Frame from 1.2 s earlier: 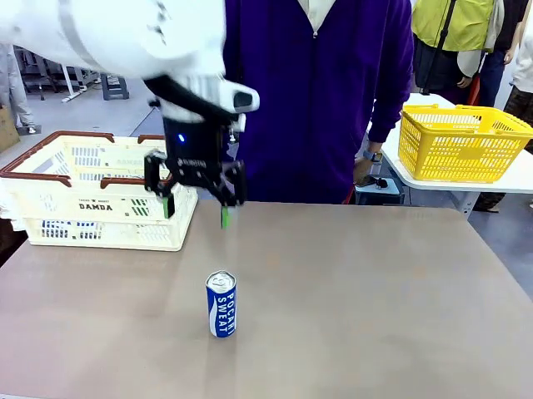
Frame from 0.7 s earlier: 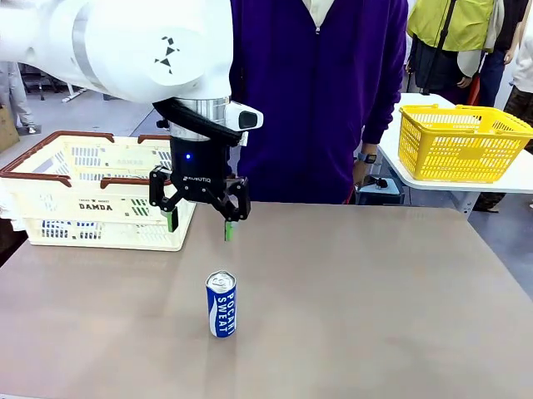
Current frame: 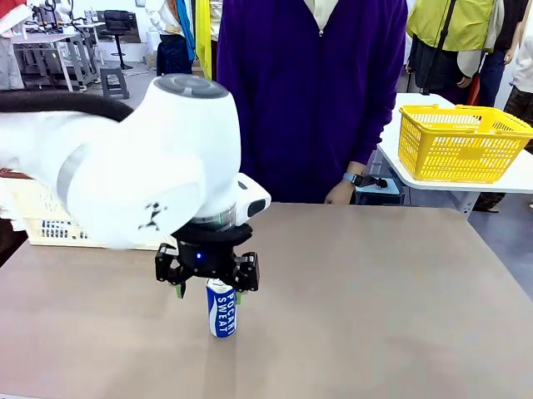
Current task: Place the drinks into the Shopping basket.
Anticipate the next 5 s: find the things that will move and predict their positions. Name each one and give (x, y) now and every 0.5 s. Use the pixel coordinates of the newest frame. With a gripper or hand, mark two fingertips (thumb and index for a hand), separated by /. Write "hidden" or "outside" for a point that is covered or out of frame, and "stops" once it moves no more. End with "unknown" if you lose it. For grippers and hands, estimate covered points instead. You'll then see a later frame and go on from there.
blue Pocari Sweat can: (222, 304) (222, 304) (222, 304) (222, 304) (216, 288) (179, 206) (140, 122) (148, 126) (156, 138) (159, 167) (154, 181)
human hand on the left: outside outside outside outside outside (259, 214)/(251, 226) (252, 213)/(245, 226) (246, 212)/(239, 225) (241, 211)/(234, 223) stops
human hand on the right: (326, 204)/(328, 217) (355, 212)/(359, 225) (356, 213)/(361, 225) (361, 213)/(365, 225) (363, 213)/(366, 225) (359, 213)/(362, 225) (353, 213)/(356, 225) (346, 212)/(349, 225) (339, 212)/(342, 225) (334, 211)/(337, 224) (331, 210)/(334, 223)
robot's left gripper: (237, 299)/(185, 292) (244, 301)/(196, 293) (246, 302)/(201, 295) (239, 306)/(206, 301) (234, 305)/(207, 301) (183, 181)/(153, 181) (150, 119)/(120, 119) (146, 114)/(118, 114) (167, 138)/(147, 135) (164, 169)/(145, 168) (164, 178)/(145, 177)

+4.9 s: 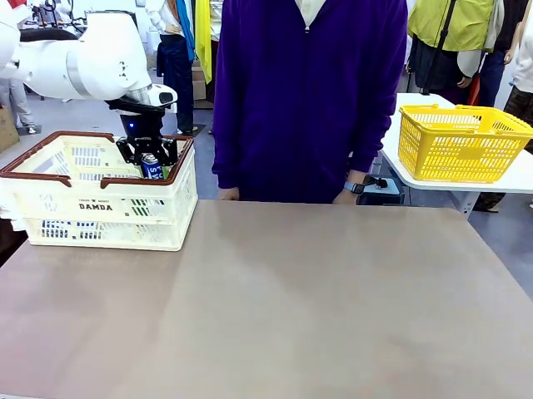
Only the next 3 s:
blue Pocari Sweat can: (155, 177) (150, 196) (144, 216) (140, 231) stops
robot's left gripper: (165, 178)/(145, 176) (163, 179)/(142, 178) (168, 171)/(135, 169) (164, 154)/(130, 154) (106, 85)/(87, 112) (16, 174)/(18, 219) (20, 169)/(22, 214)

